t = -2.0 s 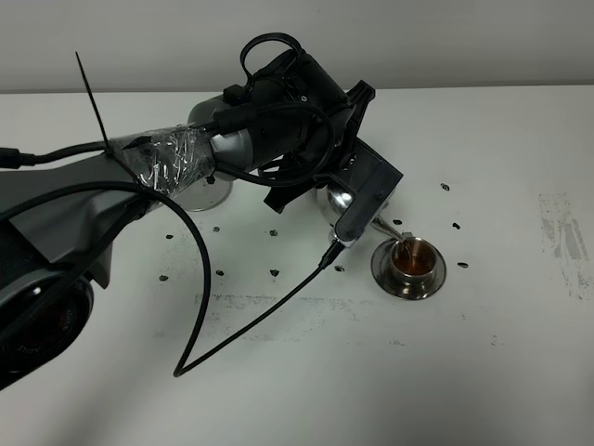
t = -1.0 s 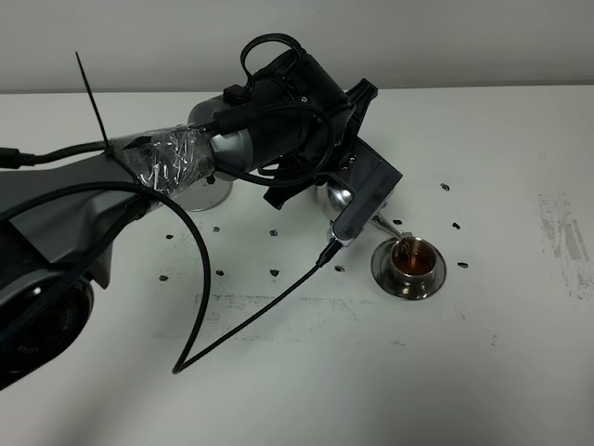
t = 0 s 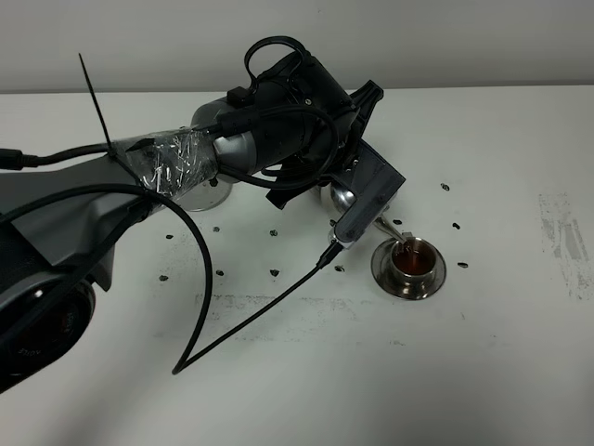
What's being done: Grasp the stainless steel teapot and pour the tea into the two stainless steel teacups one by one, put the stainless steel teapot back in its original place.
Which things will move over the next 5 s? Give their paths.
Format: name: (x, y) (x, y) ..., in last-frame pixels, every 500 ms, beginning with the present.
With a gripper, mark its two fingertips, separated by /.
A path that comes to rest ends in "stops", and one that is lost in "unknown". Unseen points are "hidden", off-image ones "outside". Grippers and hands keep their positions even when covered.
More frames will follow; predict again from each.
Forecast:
stainless steel teapot: (355, 197) (353, 196) (352, 195) (352, 195) (351, 194) (351, 194) (353, 193) (354, 193) (357, 195) (363, 181) (332, 177)
black robot gripper: (320, 169)/(325, 162) (319, 168)/(324, 161) (319, 168)/(323, 160) (318, 167)/(323, 160) (318, 166)/(323, 158) (319, 164)/(324, 157) (321, 164)/(325, 156) (321, 164)/(326, 157) (320, 171)/(324, 164) (320, 180)/(320, 171) (300, 190)/(293, 182)

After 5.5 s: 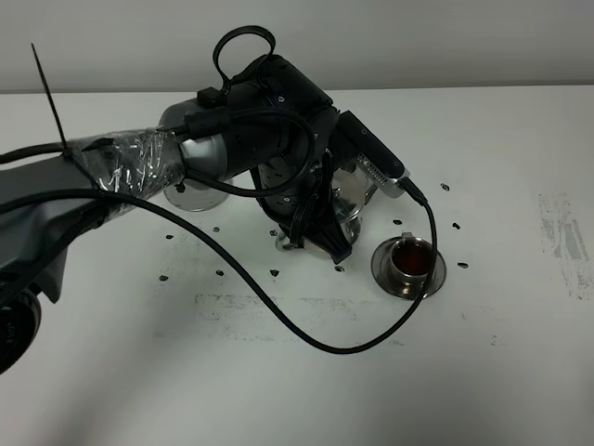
stainless steel teapot: (327, 212) (326, 221) (326, 231) (295, 194) (257, 159) (251, 142) (250, 134) (250, 130) (251, 127) (255, 124) (259, 122)
black robot gripper: (299, 233)/(291, 227) (298, 243)/(290, 236) (298, 252)/(290, 246) (259, 210)/(253, 203) (217, 170)/(212, 163) (211, 151)/(206, 143) (210, 138)/(207, 131) (210, 129)/(209, 122) (211, 123)/(211, 115) (215, 116)/(216, 108) (220, 111)/(222, 103)

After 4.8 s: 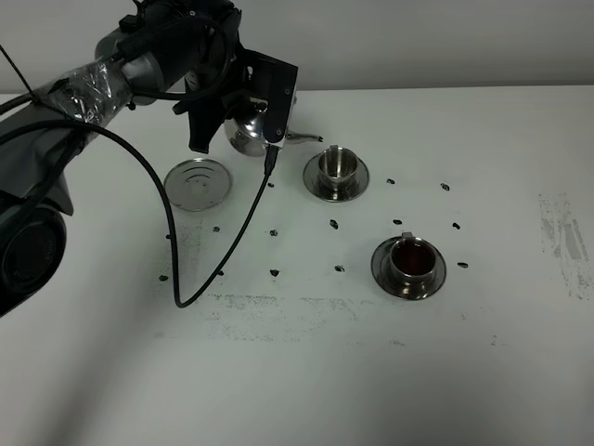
stainless steel teapot: (257, 122) (261, 123) (264, 124) (264, 122) (264, 120) (265, 118) (266, 115) (266, 114) stops
black robot gripper: (218, 111)/(220, 104) (223, 110)/(225, 102) (227, 108)/(229, 101) (227, 106)/(230, 98) (227, 103)/(231, 96) (229, 101)/(233, 93) (230, 97)/(234, 89) (230, 94)/(234, 87) (231, 92)/(234, 85) stops

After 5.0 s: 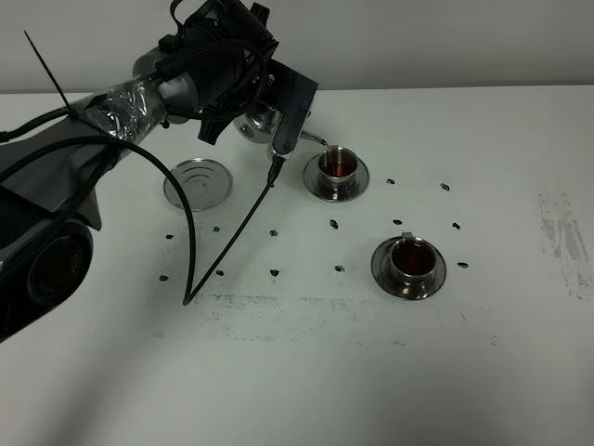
stainless steel teapot: (265, 110) (265, 108) (265, 107) (269, 107) (268, 106) (272, 105) (271, 104) (271, 103) (274, 103) (275, 103) (285, 114)
black robot gripper: (231, 89)/(235, 82) (232, 87)/(235, 80) (232, 85)/(236, 78) (235, 85)/(239, 78) (235, 85)/(239, 77) (239, 83)/(242, 76) (238, 82)/(242, 74) (239, 81)/(242, 73) (241, 81)/(245, 73) (241, 83)/(244, 76) (247, 107)/(248, 100)

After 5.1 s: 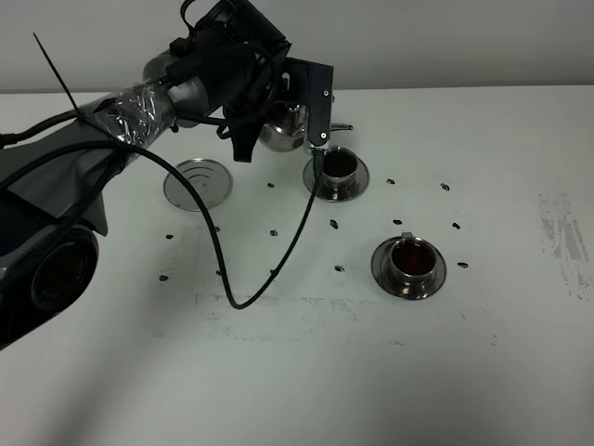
stainless steel teapot: (288, 117) (278, 108) (277, 117) (275, 127) (273, 141) (264, 136) (239, 142) (214, 149) (192, 156) (190, 162) (193, 167)
black robot gripper: (249, 114)/(249, 107) (244, 120)/(239, 114) (248, 134)/(241, 128) (252, 148)/(244, 143) (252, 164)/(244, 159) (243, 159)/(235, 154) (221, 168)/(212, 163) (198, 177)/(189, 173) (179, 187)/(170, 184) (180, 194)/(171, 190) (183, 199)/(174, 195)

